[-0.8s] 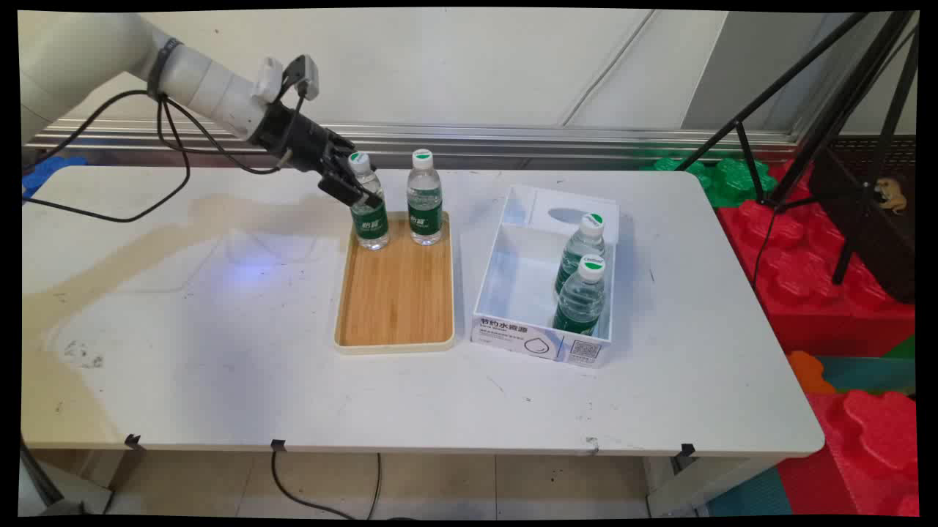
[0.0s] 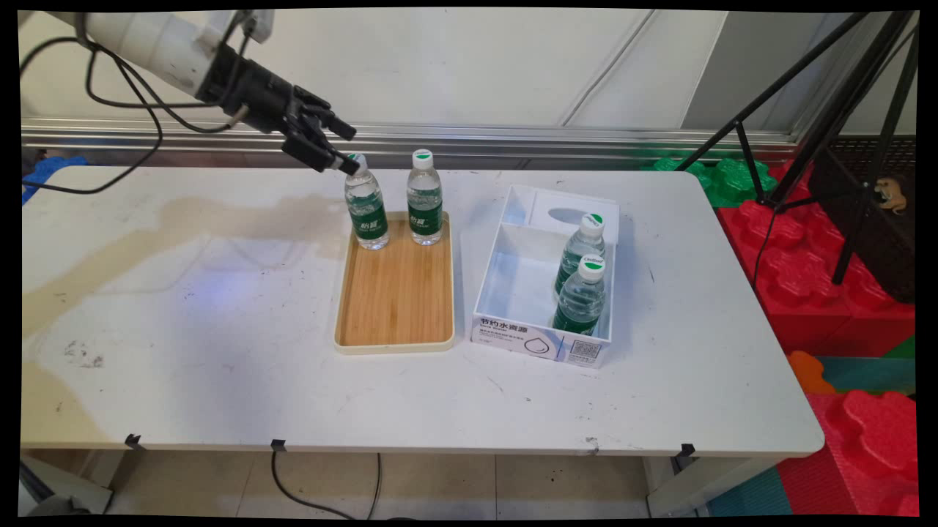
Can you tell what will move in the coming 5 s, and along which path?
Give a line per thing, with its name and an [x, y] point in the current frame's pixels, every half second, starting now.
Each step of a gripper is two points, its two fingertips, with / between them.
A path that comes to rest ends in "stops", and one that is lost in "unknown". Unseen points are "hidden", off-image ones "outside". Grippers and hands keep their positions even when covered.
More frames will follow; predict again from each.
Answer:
black two-finger gripper: [355, 168]/[353, 135] [348, 164]/[350, 127] [341, 160]/[347, 119] [348, 160]/[358, 115] [432, 181]/[441, 132] [500, 212]/[505, 163] [533, 233]/[538, 188] [559, 253]/[564, 210] [581, 268]/[587, 229] [588, 262]/[591, 224] [595, 256]/[595, 219]

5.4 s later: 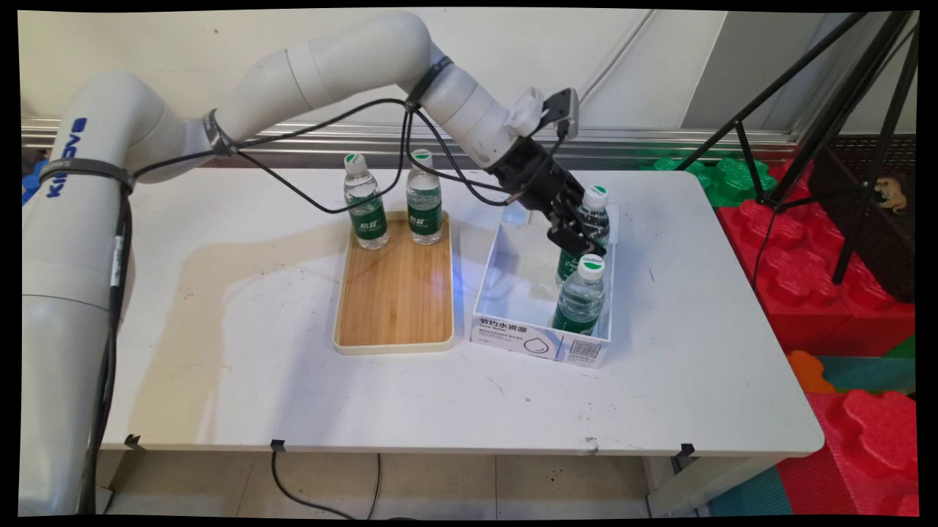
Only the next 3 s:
water bottle with green label: [582, 240] [568, 218] [538, 191] [486, 171] [427, 175] [404, 198] [403, 214]
black two-finger gripper: [601, 250]/[598, 215] [586, 228]/[583, 193] [555, 201]/[553, 164] [502, 181]/[500, 143] [441, 184]/[439, 147] [418, 206]/[414, 169] [418, 222]/[413, 186]

